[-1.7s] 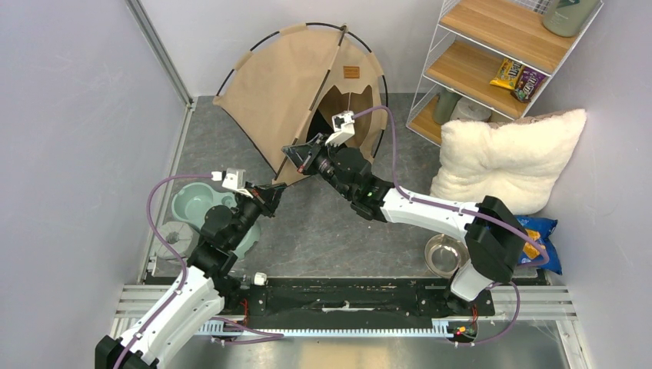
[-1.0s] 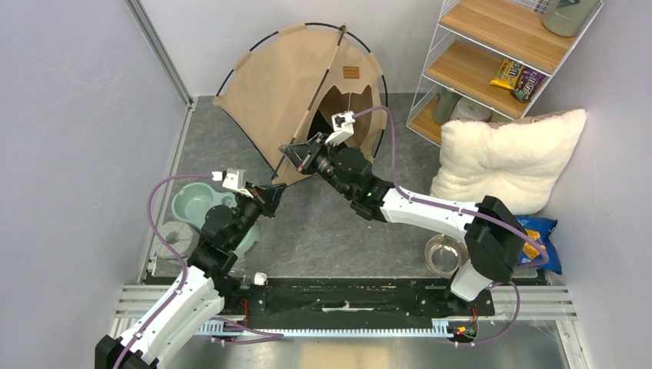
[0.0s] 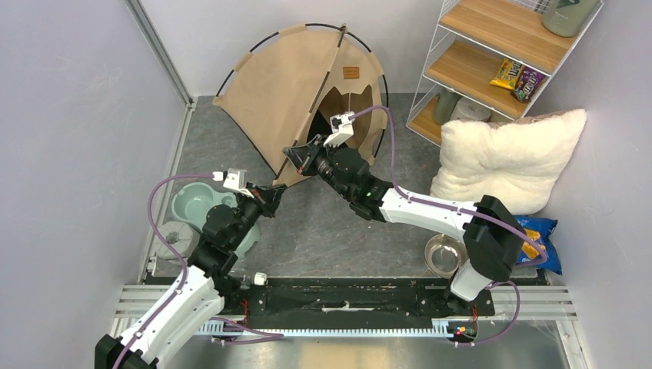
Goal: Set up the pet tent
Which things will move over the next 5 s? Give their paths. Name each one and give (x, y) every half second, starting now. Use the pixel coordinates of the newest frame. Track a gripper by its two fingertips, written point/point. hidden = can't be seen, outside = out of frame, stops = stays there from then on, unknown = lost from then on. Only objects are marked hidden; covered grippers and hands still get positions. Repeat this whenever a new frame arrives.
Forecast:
tan pet tent: (302, 101) (300, 104) (300, 111) (300, 119) (300, 127) (306, 134) (309, 141) (308, 140) (305, 136) stops
robot's left gripper: (284, 184)/(284, 184) (285, 188)/(285, 188) (286, 191)/(286, 191) (280, 190)/(283, 190) (269, 183)/(275, 183) (275, 173)/(285, 174) (305, 157)/(314, 160) (306, 150)/(306, 150) (283, 145)/(283, 145) (263, 139)/(267, 140) (250, 124)/(273, 133)
robot's right gripper: (288, 148)/(288, 148) (285, 155)/(285, 155) (282, 159)/(282, 159) (282, 171)/(282, 171) (283, 188)/(291, 184) (301, 196)/(325, 189) (352, 189)/(376, 189) (374, 182)/(399, 185) (400, 170)/(429, 176) (427, 159)/(458, 169) (445, 150)/(473, 161)

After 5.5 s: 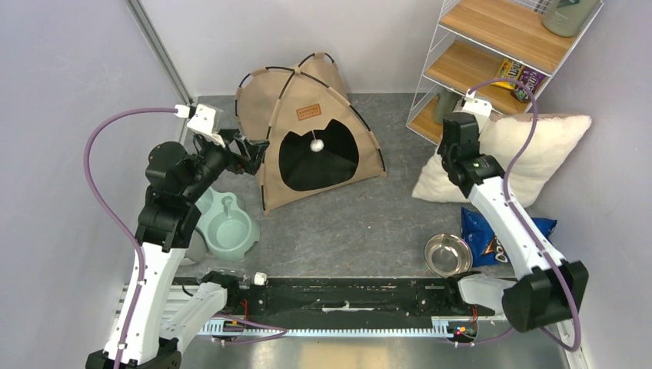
white fluffy cushion: (501, 162) (441, 178) (381, 195) (329, 206) (316, 196) (305, 189) (300, 193) stops
robot's left gripper: (240, 130)/(267, 140) (237, 140)/(265, 148) (246, 152)/(269, 154) (243, 149)/(266, 148) (252, 151)/(265, 150) (255, 151)/(262, 151) (258, 151)/(260, 151) stops
robot's right gripper: (453, 142)/(453, 142) (426, 121)/(426, 121) (393, 153)/(393, 153) (334, 184)/(334, 184) (311, 176)/(311, 176) (319, 153)/(319, 153) (311, 164)/(311, 164) (304, 174)/(304, 174) (301, 164)/(316, 161) (300, 166)/(325, 160) (310, 161)/(336, 157)

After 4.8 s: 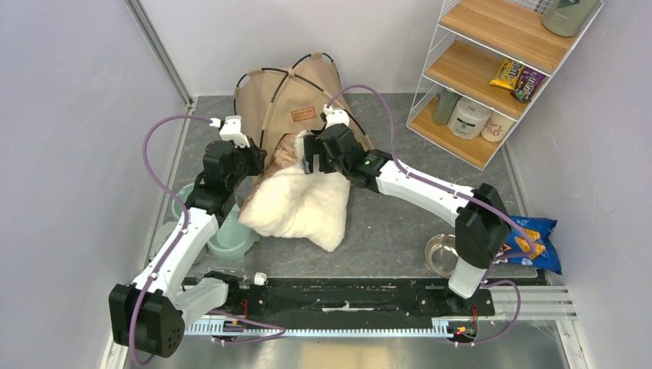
white fluffy cushion: (298, 196) (300, 195) (300, 195) (301, 193) (302, 190) (303, 183) (312, 177) (314, 173) (312, 173) (305, 171) (305, 169)
robot's right gripper: (306, 160)/(333, 156) (307, 156)/(310, 155) (297, 158)/(318, 155) (311, 156)/(338, 155) (335, 204)/(359, 205) (337, 177)/(337, 177) (338, 150)/(338, 150) (338, 143)/(366, 139) (336, 167)/(362, 166) (331, 154)/(331, 154) (323, 146)/(332, 144)

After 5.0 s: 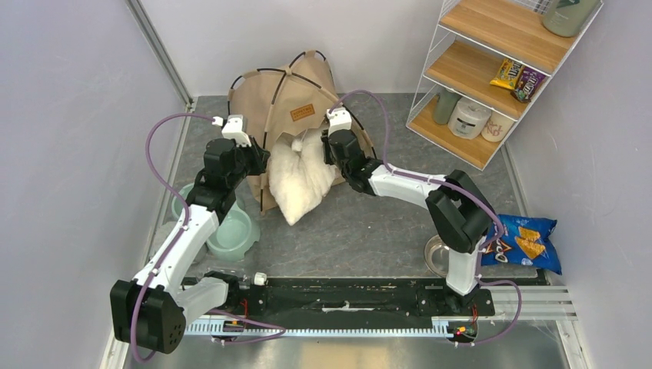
white fluffy cushion: (305, 169) (306, 169) (307, 168) (308, 167) (313, 161) stops
robot's left gripper: (266, 152)/(268, 152) (266, 153)/(268, 152) (261, 152)/(265, 152) (259, 152)/(262, 152) (258, 152)/(261, 151) (256, 154)/(260, 153) (253, 151)/(260, 150) (250, 152)/(258, 151) (251, 152)/(261, 151) (258, 151)/(270, 151) (261, 149)/(271, 149)
robot's right gripper: (324, 145)/(330, 144) (329, 152)/(354, 148) (299, 172)/(323, 160) (291, 184)/(293, 182) (298, 163)/(298, 163) (290, 143)/(290, 143) (291, 152)/(292, 152) (285, 149)/(286, 149) (290, 162)/(309, 161) (313, 155)/(338, 153) (350, 126)/(377, 116)

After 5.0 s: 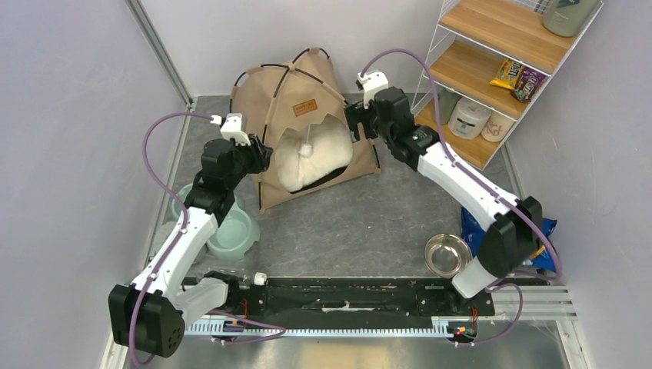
tan pet tent: (301, 128) (297, 129) (330, 131) stops
white fluffy cushion: (313, 156) (310, 157) (330, 159) stops
clear bottle with white cap: (234, 276) (234, 276) (234, 276) (234, 276) (234, 276) (234, 276) (234, 276) (236, 274) (244, 260) (258, 228) (269, 193)
robot's left gripper: (260, 148)/(270, 148) (257, 148)/(267, 148) (267, 145)/(277, 145) (273, 144)/(284, 144) (242, 134)/(258, 133) (212, 155)/(230, 152) (210, 161)/(229, 158) (209, 161)/(227, 158) (209, 161)/(228, 157) (218, 157)/(237, 155) (236, 157)/(260, 156)
robot's right gripper: (350, 125)/(377, 114) (359, 129)/(359, 129) (389, 135)/(389, 135) (375, 149)/(396, 142) (342, 150)/(367, 140) (267, 248)/(281, 227) (258, 279)/(265, 259) (254, 285)/(258, 272) (260, 281)/(263, 273) (290, 247)/(294, 238) (290, 216)/(297, 208)

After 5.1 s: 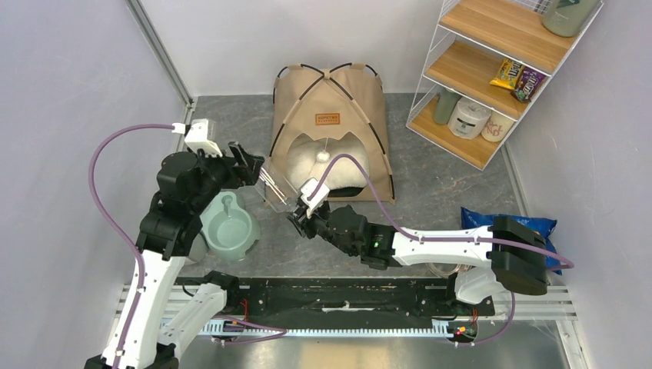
clear bottle with white cap: (271, 186) (270, 186) (270, 182) (267, 177) (251, 175) (231, 177) (218, 183) (212, 183) (210, 183) stops
robot's left gripper: (237, 158)/(262, 157) (242, 159)/(266, 157) (240, 157)/(263, 152) (243, 154)/(262, 150) (230, 154)/(252, 152) (209, 160)/(233, 156) (195, 168)/(219, 161) (197, 171)/(220, 165) (196, 174)/(219, 167) (195, 173)/(217, 165) (189, 177)/(210, 166)
robot's right gripper: (286, 212)/(293, 204) (283, 210)/(291, 203) (279, 203)/(287, 195) (275, 205)/(289, 191) (282, 212)/(305, 190) (316, 195)/(342, 180) (333, 188)/(360, 178) stops

